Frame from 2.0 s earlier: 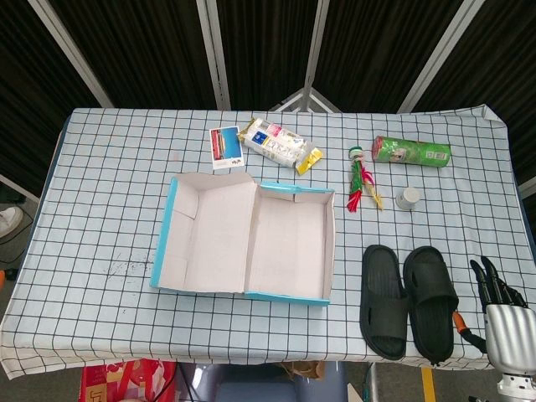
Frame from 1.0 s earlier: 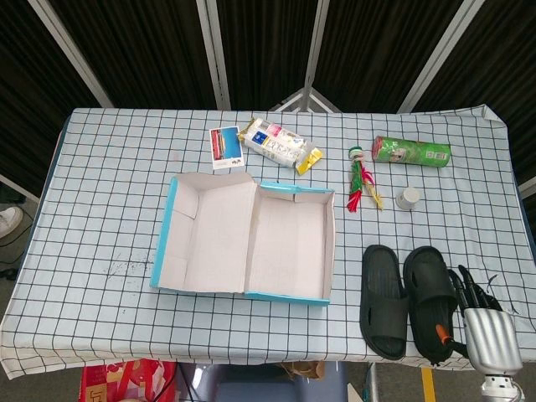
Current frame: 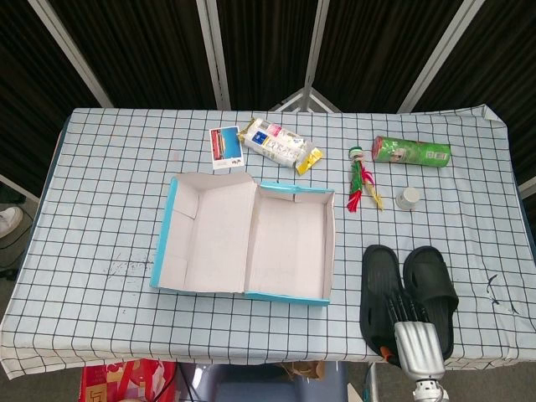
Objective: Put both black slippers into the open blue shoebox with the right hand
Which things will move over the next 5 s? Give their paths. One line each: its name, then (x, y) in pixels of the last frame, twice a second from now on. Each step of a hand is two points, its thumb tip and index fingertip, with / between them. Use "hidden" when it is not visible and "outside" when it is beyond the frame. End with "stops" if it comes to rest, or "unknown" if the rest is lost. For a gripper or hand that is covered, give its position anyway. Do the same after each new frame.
black slipper: (384, 302) (384, 302) (384, 301) (383, 299) (380, 298) (378, 296) (382, 288) (387, 262) (378, 255) (343, 240) (299, 237)
right robot hand: (383, 348)/(387, 296) (379, 339)/(378, 289) (384, 335)/(379, 286) (383, 334)/(376, 290) (381, 332)/(375, 291) (379, 330)/(374, 289) (381, 324)/(378, 283) (386, 301)/(383, 259) (374, 292)/(368, 250) (343, 276)/(342, 229) (298, 264)/(304, 216)

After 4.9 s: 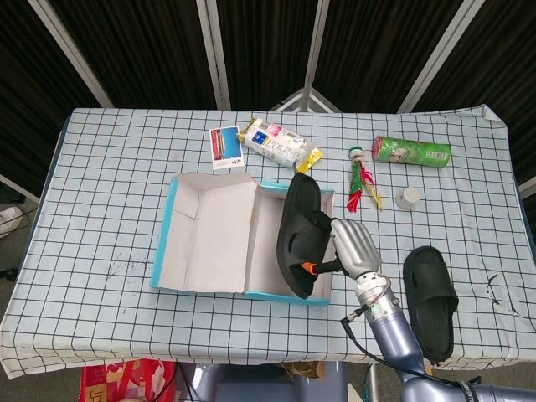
black slipper: (303, 235) (284, 242) (283, 238) (282, 240) (280, 241) (281, 241) (285, 239) (288, 239) (290, 240) (285, 240) (286, 244)
open blue shoebox: (245, 239) (245, 239) (245, 238) (246, 237) (247, 236) (249, 235) (251, 232) stops
right robot hand: (302, 265)/(307, 215) (283, 260)/(292, 220) (281, 252)/(292, 215) (281, 252)/(291, 217) (278, 256)/(290, 220) (279, 257)/(291, 221) (282, 260)/(294, 223) (285, 266)/(296, 228) (286, 271)/(296, 232) (281, 271)/(292, 233) (283, 275)/(292, 235)

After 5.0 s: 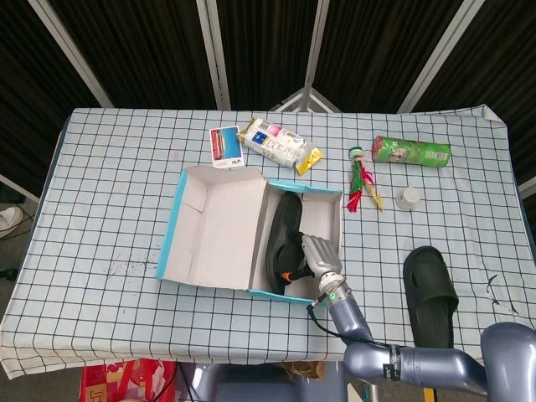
right robot hand: (283, 275)/(292, 235) (282, 277)/(290, 234) (280, 278)/(289, 226) (284, 273)/(292, 219) (304, 260)/(310, 203) (383, 266)/(391, 207) (438, 283)/(445, 228) (452, 298)/(450, 246) (440, 300)/(436, 249) (436, 298)/(431, 255) (434, 295)/(430, 256)

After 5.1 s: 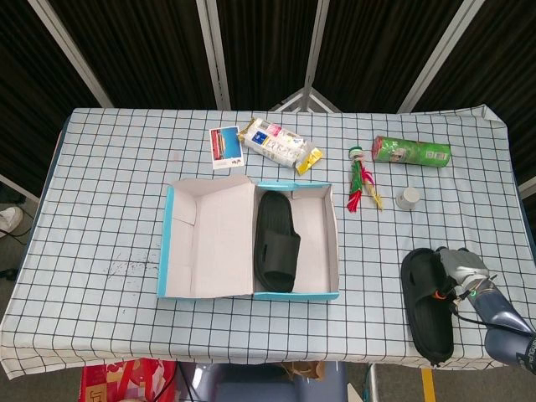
black slipper: (428, 304) (429, 287) (422, 259) (368, 242) (316, 243) (286, 241) (294, 238) (296, 238) (304, 241) (311, 242) (315, 245)
open blue shoebox: (250, 240) (250, 240) (250, 240) (250, 240) (250, 240) (250, 240) (250, 239) (251, 239) (254, 238) (258, 236) (263, 236)
right robot hand: (434, 294)/(430, 255) (438, 281)/(438, 243) (432, 255)/(435, 218) (376, 239)/(382, 202) (323, 237)/(327, 198) (293, 235)/(298, 198) (300, 234)/(303, 197) (301, 234)/(305, 199) (306, 237)/(309, 203) (313, 239)/(314, 206) (316, 242)/(319, 210)

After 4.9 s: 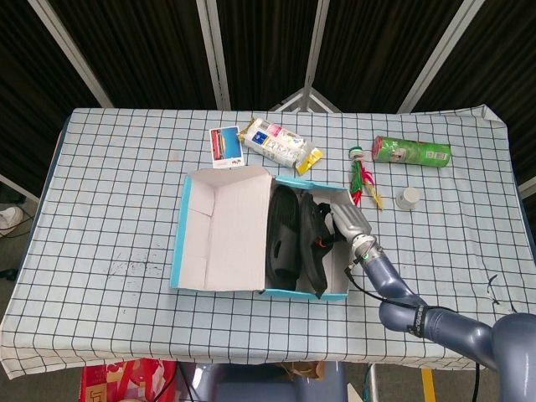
black slipper: (315, 244) (313, 250) (309, 249) (314, 250) (326, 250) (328, 250) stops
right robot hand: (317, 241)/(319, 209) (316, 245)/(317, 212) (314, 243)/(313, 208) (321, 241)/(312, 201) (335, 241)/(330, 201) (329, 228)/(331, 203) (318, 232)/(324, 213) (316, 247)/(322, 225) (315, 247)/(322, 226) (346, 246)/(346, 236) (407, 278)/(404, 257)

